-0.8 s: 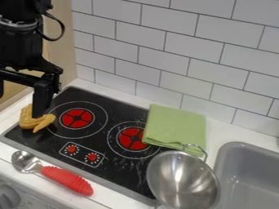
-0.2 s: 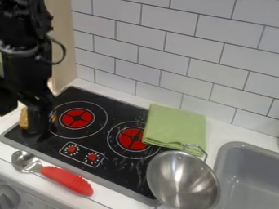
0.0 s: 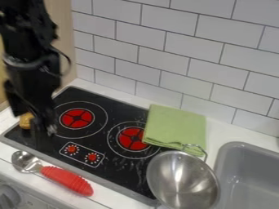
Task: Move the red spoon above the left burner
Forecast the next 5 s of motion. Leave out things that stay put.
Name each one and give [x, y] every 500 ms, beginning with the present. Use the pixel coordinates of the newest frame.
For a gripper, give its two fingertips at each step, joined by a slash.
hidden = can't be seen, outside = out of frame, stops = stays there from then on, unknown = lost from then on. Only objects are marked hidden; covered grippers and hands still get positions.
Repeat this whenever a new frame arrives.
metal spoon with red handle: [53, 174] [53, 174] [53, 174] [53, 174] [53, 174] [54, 173] [57, 171] [61, 158] [63, 141] [64, 123] [70, 107]
black robot gripper: [38, 147]/[18, 116] [51, 166]/[52, 134] [50, 175]/[68, 144] [50, 179]/[73, 150] [52, 180]/[73, 152] [53, 181]/[73, 154] [54, 182]/[71, 157] [57, 170]/[70, 150] [61, 150]/[70, 135] [64, 130]/[70, 119] [72, 111]/[75, 104]

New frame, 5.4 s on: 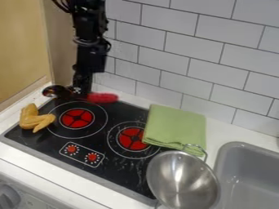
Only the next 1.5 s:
metal spoon with red handle: [81, 95] [84, 98] [83, 101] [83, 104]
black robot gripper: [82, 99]/[85, 93] [85, 102]/[89, 95] [88, 108]/[95, 97] [90, 112]/[100, 98]

